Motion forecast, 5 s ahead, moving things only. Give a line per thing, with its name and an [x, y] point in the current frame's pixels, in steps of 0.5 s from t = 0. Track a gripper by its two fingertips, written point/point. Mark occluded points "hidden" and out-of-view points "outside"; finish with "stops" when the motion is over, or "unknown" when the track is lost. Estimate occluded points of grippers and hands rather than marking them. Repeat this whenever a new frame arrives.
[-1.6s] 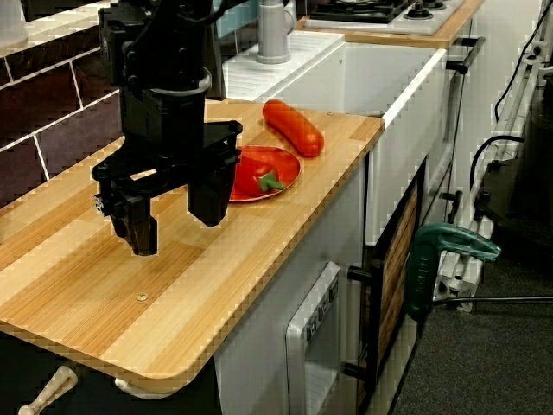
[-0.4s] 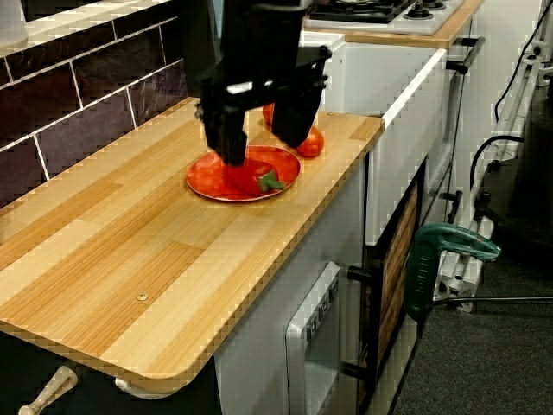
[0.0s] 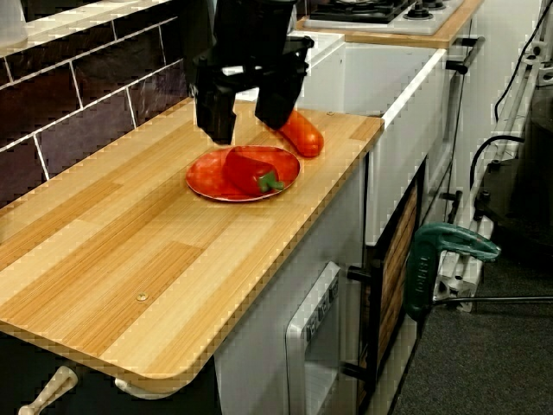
red toy pepper: [251, 174] [254, 174] [256, 174] [258, 168] [259, 157] [247, 150] [184, 159] [121, 168] [111, 190] [114, 217] [118, 232]
black robot gripper: [222, 142]/[272, 126] [230, 159]/[278, 145] [238, 176]/[283, 164] [240, 179]/[282, 167] [238, 173]/[276, 160] [223, 170]/[259, 156] [156, 179]/[195, 164] [89, 189]/[132, 173] [73, 206]/[122, 188] [70, 225]/[124, 205] [77, 224]/[136, 203]

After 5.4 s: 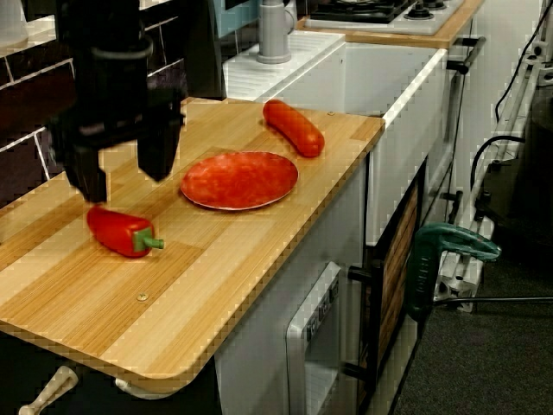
orange-red toy sausage: [294, 127] [294, 127] [294, 127] [294, 127] [294, 127] [294, 127] [294, 127] [283, 124] [273, 121] [248, 103] [213, 76]
black robot gripper: [97, 201]/[156, 177] [162, 158]/[220, 142] [228, 116]/[285, 106] [256, 107]/[311, 98] [273, 106]/[326, 98] [274, 117]/[325, 110] [276, 128]/[324, 122] [272, 134]/[315, 126] [268, 139]/[305, 131] [247, 128]/[284, 117] [215, 105]/[255, 92]

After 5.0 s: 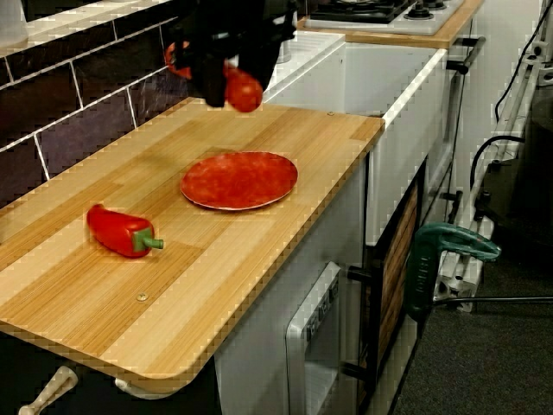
red toy pepper: [122, 232] [122, 232] [122, 232] [122, 232] [122, 232] [122, 232] [122, 232] [123, 232] [124, 233] [130, 233] [136, 234]
orange-red toy sausage: [213, 76] [220, 115] [226, 154] [231, 168] [235, 165] stops
black robot gripper: [215, 105]/[255, 92] [216, 140]/[260, 126] [216, 176]/[265, 159] [195, 193]/[248, 172] [161, 197]/[216, 172] [131, 203]/[188, 174] [121, 215]/[173, 189] [112, 227]/[158, 204] [102, 239]/[143, 219] [110, 226]/[147, 206] [119, 212]/[152, 194]

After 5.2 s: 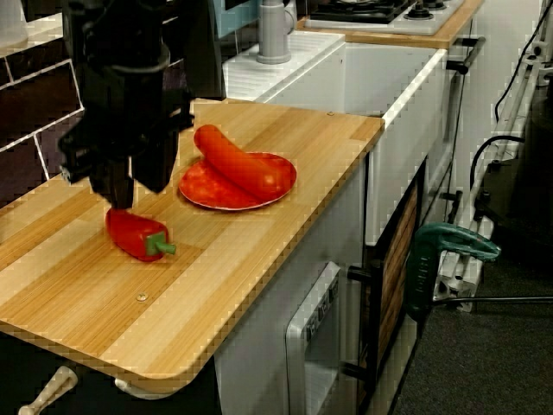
red toy pepper: [138, 234] [138, 234] [138, 234] [138, 234] [136, 236] [133, 237] [130, 239] [131, 209] [131, 179] [151, 122] [208, 73]
black robot gripper: [122, 207]/[154, 188] [131, 205]/[173, 183] [141, 204]/[193, 178] [138, 204]/[196, 179] [127, 219]/[181, 195] [116, 238]/[164, 214] [105, 256]/[147, 233] [105, 228]/[146, 206] [105, 200]/[146, 178] [123, 140]/[165, 122] [180, 85]/[220, 74]

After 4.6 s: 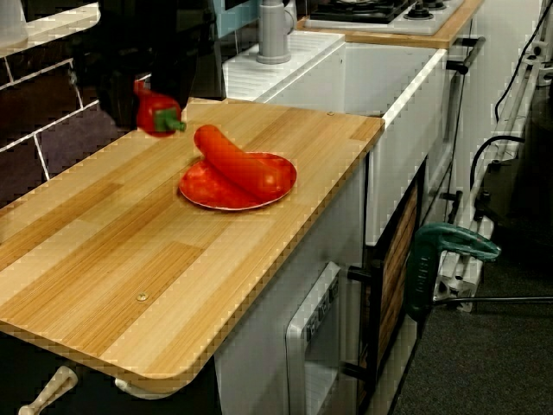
red toy pepper: [156, 111] [216, 74] [254, 77] [293, 81] [311, 109] [302, 125] [293, 142] stops
black robot gripper: [126, 128]/[169, 111] [188, 85]/[228, 75] [229, 87]/[269, 80] [271, 89]/[309, 84] [290, 118]/[326, 112] [280, 129]/[318, 122] [269, 139]/[310, 132] [253, 129]/[298, 118] [238, 119]/[286, 104] [230, 144]/[276, 128] [222, 169]/[267, 152]

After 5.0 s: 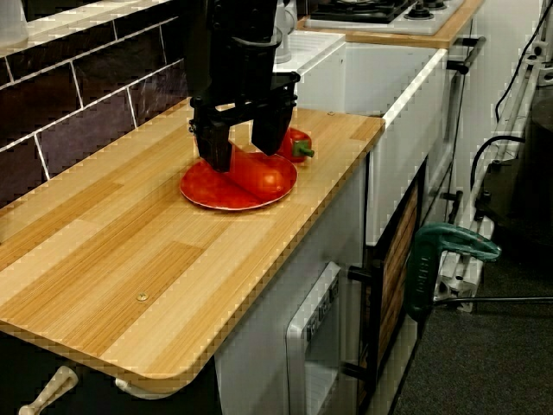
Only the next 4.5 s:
orange-red toy sausage: [239, 163] [237, 166] [236, 168] [222, 162] [200, 149] [186, 114] [172, 79] [173, 47] [204, 29] [234, 11]
black robot gripper: [222, 169]/[267, 152] [225, 181]/[266, 162] [229, 192]/[264, 171] [217, 190]/[251, 168] [195, 179]/[230, 156] [181, 146]/[218, 123] [167, 113]/[206, 90] [168, 80]/[208, 58] [199, 57]/[239, 38] [230, 35]/[270, 19]

